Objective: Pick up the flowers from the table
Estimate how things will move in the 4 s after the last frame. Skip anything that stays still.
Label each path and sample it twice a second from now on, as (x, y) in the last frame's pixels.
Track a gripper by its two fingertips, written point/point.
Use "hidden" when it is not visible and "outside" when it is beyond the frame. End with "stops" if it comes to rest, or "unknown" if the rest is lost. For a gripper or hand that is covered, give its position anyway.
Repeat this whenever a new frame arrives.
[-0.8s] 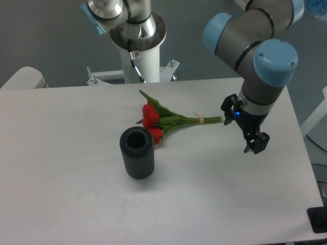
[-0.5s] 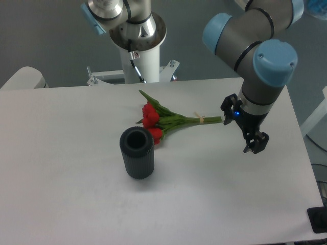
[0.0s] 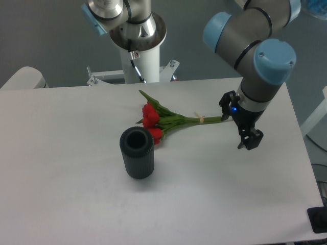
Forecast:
red tulip bouquet: (173, 119) (173, 119) (173, 119) (173, 119) (172, 119) (172, 119) (174, 119) (191, 117) (206, 119)
gripper: (241, 145)/(225, 119) (235, 140)/(220, 115) (223, 132)/(214, 108) (196, 126)/(191, 103) (193, 129)/(187, 107) (186, 125)/(183, 111) (186, 120)/(186, 120) (208, 118)/(208, 118) (230, 110)/(230, 110)

